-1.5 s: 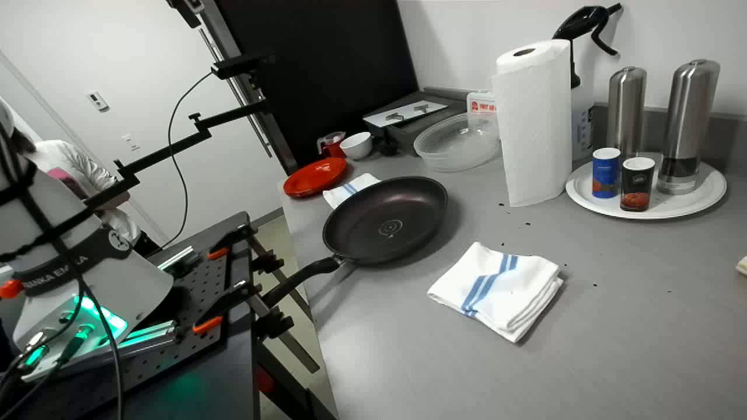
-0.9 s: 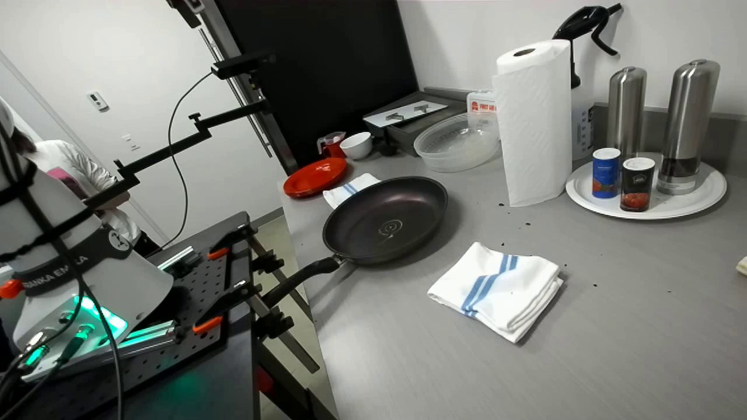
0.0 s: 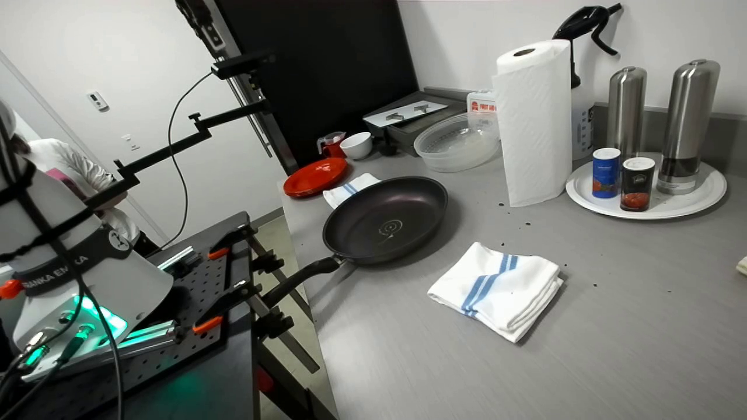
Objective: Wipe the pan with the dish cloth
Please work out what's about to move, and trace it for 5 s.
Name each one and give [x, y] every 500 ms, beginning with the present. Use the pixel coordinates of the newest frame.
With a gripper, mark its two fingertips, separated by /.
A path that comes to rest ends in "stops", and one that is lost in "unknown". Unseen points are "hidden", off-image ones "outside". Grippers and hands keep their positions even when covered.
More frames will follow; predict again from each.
gripper: [223, 47]/[222, 55] [265, 78]/[269, 79] [299, 107]/[311, 101] [336, 127]/[356, 116] [376, 146]/[395, 128] [399, 164]/[408, 140] [409, 200]/[415, 172] [410, 238]/[415, 209] [417, 268]/[423, 236] [424, 276]/[431, 244] [425, 275]/[432, 243]

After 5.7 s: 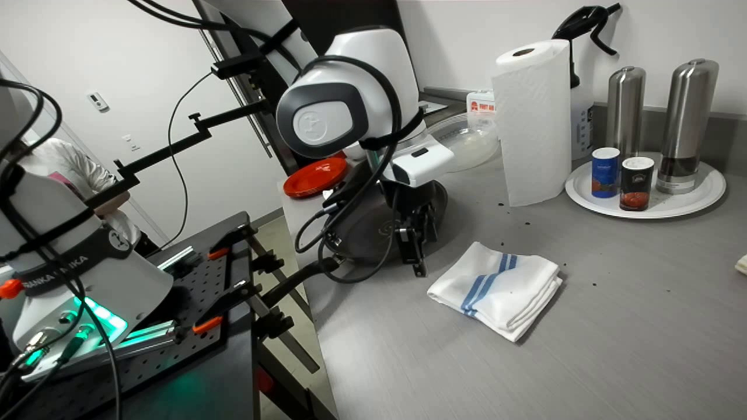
white dish cloth with blue stripes: [496, 289] [496, 289] [496, 289] [496, 289] [497, 290] [499, 291] [501, 291] [501, 291] [501, 291] [500, 285] [504, 269]
gripper: [424, 275]/[432, 243] [428, 271]/[433, 239] [458, 277]/[459, 244] [483, 289]/[481, 255] [495, 302]/[493, 268] [502, 297]/[500, 283] [503, 297]/[502, 284] [503, 293]/[502, 288] [502, 293]/[502, 288] [500, 288]/[500, 283] [508, 268]/[507, 263]

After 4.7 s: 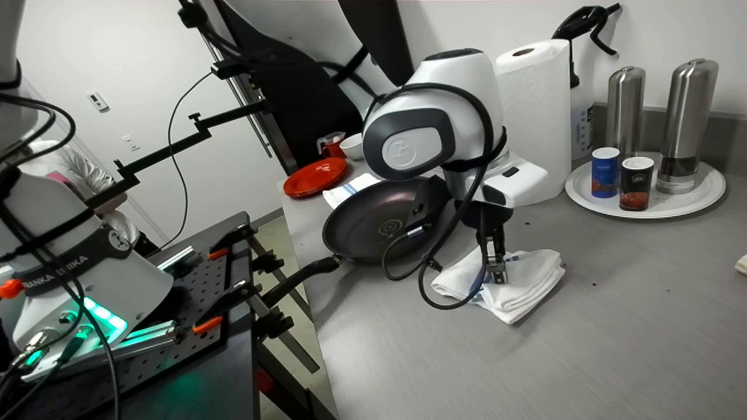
white dish cloth with blue stripes: [500, 281] [508, 258] [488, 236] [454, 216] [419, 196] [405, 201] [397, 220] [397, 226] [403, 224] stops
gripper: [501, 281]/[500, 276] [512, 256]/[511, 251] [491, 227]/[489, 223] [460, 199]/[459, 196] [421, 191]/[419, 188] [406, 197]/[405, 194] [400, 220]/[399, 217] [401, 230]/[400, 227] [412, 228]/[412, 225] [416, 228]/[415, 225] [417, 235]/[417, 232]

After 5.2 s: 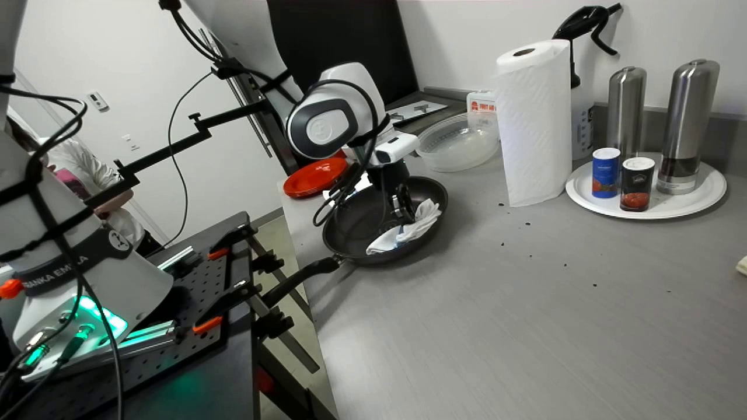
white dish cloth with blue stripes: [405, 229] [402, 231] [398, 232] [387, 228] [376, 223] [367, 219] [362, 216] [359, 213] [375, 207] [391, 201] [439, 193]
gripper: [417, 236]/[417, 233] [413, 240]/[413, 237] [408, 243]/[408, 240] [401, 238]/[401, 235] [387, 230]/[387, 227] [370, 224]/[371, 221] [362, 221]/[362, 219] [357, 219]/[358, 216] [358, 218]/[359, 215] [391, 201]/[392, 198] [442, 181]/[442, 177]

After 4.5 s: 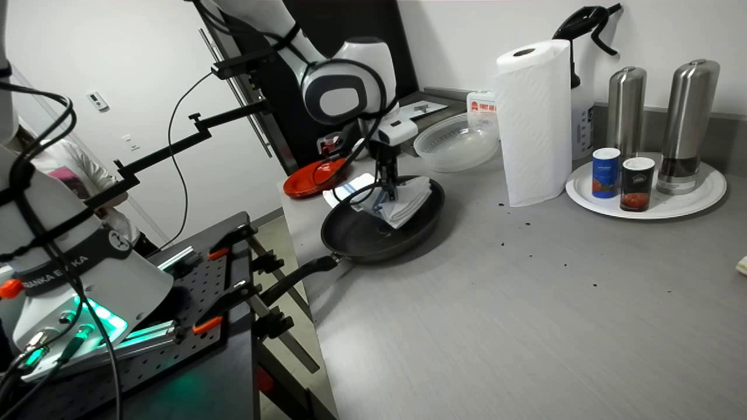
white dish cloth with blue stripes: [392, 201] [442, 192] [476, 216] [493, 255] [494, 278] [492, 283] [489, 288] [491, 292] stops
gripper: [394, 199]/[395, 196] [445, 181]/[446, 177] [473, 211]/[475, 207] [493, 253]/[495, 247] [491, 277]/[493, 271] [488, 278]/[490, 272] [486, 280]/[487, 274] [479, 287]/[485, 269] [470, 294]/[482, 257] [472, 279]/[477, 242] [462, 241]/[458, 209]

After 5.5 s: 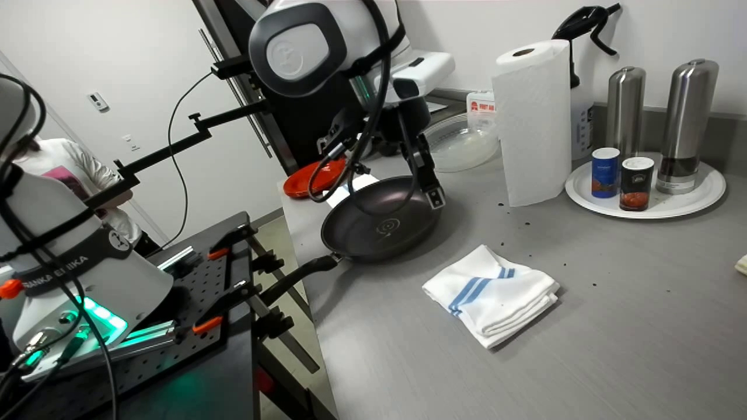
gripper: [440, 205]/[430, 180] [427, 173]/[413, 153] [391, 156]/[381, 139] [359, 165]/[352, 146] [329, 183]/[327, 161] [309, 181]/[307, 157] [288, 176]/[282, 151] stops

